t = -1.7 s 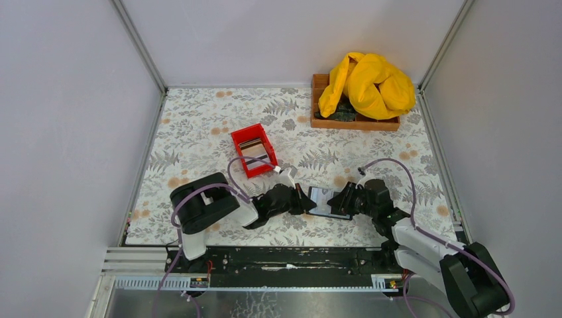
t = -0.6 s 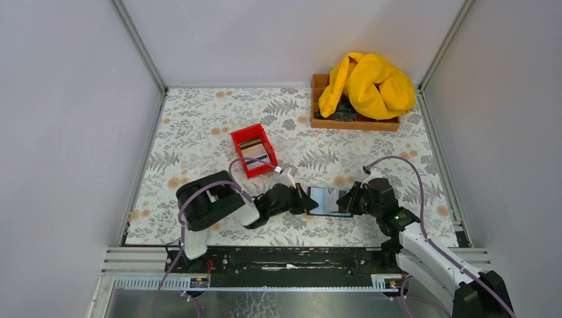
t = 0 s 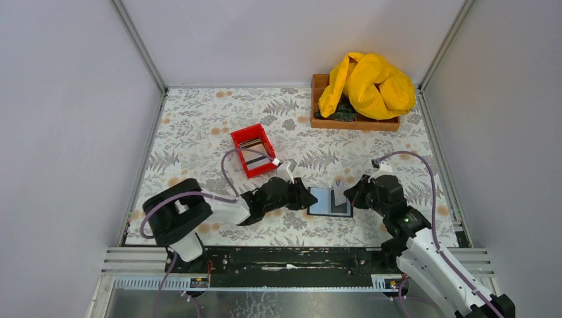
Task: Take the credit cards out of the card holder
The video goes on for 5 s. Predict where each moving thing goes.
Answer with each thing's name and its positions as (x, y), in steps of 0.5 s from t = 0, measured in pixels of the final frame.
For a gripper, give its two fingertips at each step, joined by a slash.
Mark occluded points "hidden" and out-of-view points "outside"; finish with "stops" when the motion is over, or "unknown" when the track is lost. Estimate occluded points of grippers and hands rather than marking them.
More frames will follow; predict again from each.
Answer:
silver credit card: (341, 192) (329, 197) (319, 201) (317, 206) (317, 202) (310, 185) (261, 141) (255, 142) (256, 150) (257, 154) (256, 156)
robot's left gripper: (312, 198)/(317, 198) (303, 175)/(320, 179) (299, 171)/(310, 184) (306, 188)/(310, 200) (309, 197)/(309, 197) (303, 180)/(303, 180) (255, 141)/(255, 141) (250, 139)/(250, 139) (252, 146)/(252, 146) (247, 145)/(256, 139) (249, 138)/(262, 132)
robot's right gripper: (345, 191)/(345, 191) (338, 189)/(338, 189) (326, 201)/(326, 201) (325, 203)/(325, 203) (324, 202)/(324, 202) (328, 197)/(337, 189) (331, 195)/(343, 190) stops

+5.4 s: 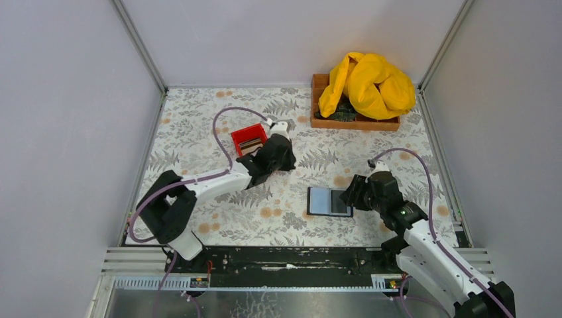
robot's left gripper: (295, 158)/(295, 158) (320, 180)/(320, 180) (327, 187)/(329, 187) (321, 194)/(325, 194) (321, 200)/(329, 200) (325, 200)/(331, 199) stops

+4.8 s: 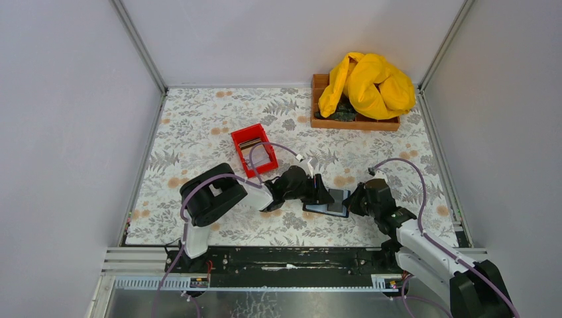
robot's left gripper: (327, 200)/(334, 200) (328, 202)/(334, 202) (330, 202)/(335, 202) (332, 201)/(338, 200) (336, 197)/(341, 195) (332, 197)/(338, 194) (337, 191)/(343, 188) (331, 195)/(337, 192) stops

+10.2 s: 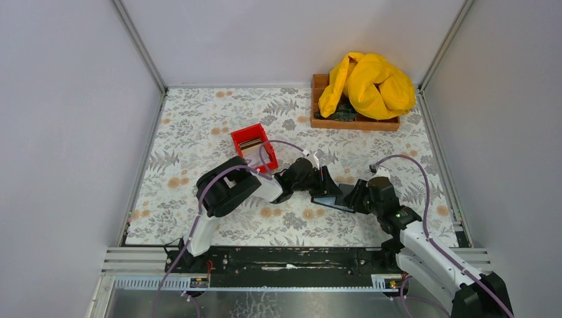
black card holder: (335, 196) (335, 196) (335, 196) (334, 195) (331, 196) (326, 198) (325, 198) (321, 199) (317, 200) (311, 199) (308, 198)
robot's left gripper: (336, 193)/(342, 191) (336, 193)/(342, 191) (336, 193)/(342, 191) (335, 193)/(341, 192) (329, 195)/(336, 193) (323, 197)/(330, 195) (323, 197)/(330, 195) (316, 198)/(324, 197) (312, 198)/(320, 197) (289, 190)/(297, 190) (263, 189)/(274, 187)
robot's right gripper: (344, 198)/(351, 199) (343, 197)/(350, 198) (341, 195)/(347, 196) (338, 193)/(344, 194) (335, 186)/(340, 187) (332, 184)/(337, 185) (326, 189)/(334, 190) (321, 190)/(325, 191) (321, 192)/(321, 192) (317, 189)/(317, 189) (301, 192)/(303, 191)

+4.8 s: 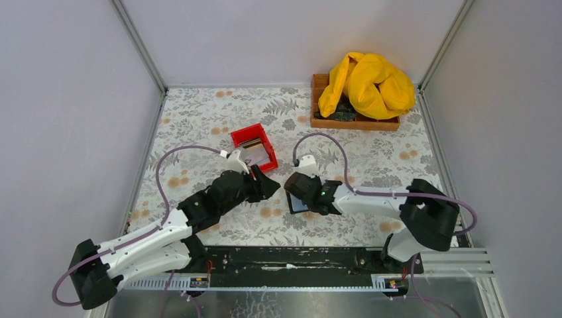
robot's left gripper: (270, 187)/(280, 185) (259, 189)/(270, 186) (258, 188)/(270, 185) (286, 199)/(286, 199) (304, 219)/(304, 219) (296, 219)/(296, 219) (294, 216)/(297, 215) (287, 203)/(288, 203) (284, 204)/(284, 204) (285, 201)/(286, 201) (291, 203)/(291, 203)
robot's right gripper: (309, 190)/(309, 190) (292, 200)/(299, 197) (283, 206)/(297, 200) (318, 193)/(318, 193) (313, 195)/(313, 195) (311, 197)/(311, 197) (307, 198)/(309, 198) (301, 197)/(308, 196) (298, 199)/(303, 197) (303, 195)/(308, 194) (305, 195)/(311, 194)

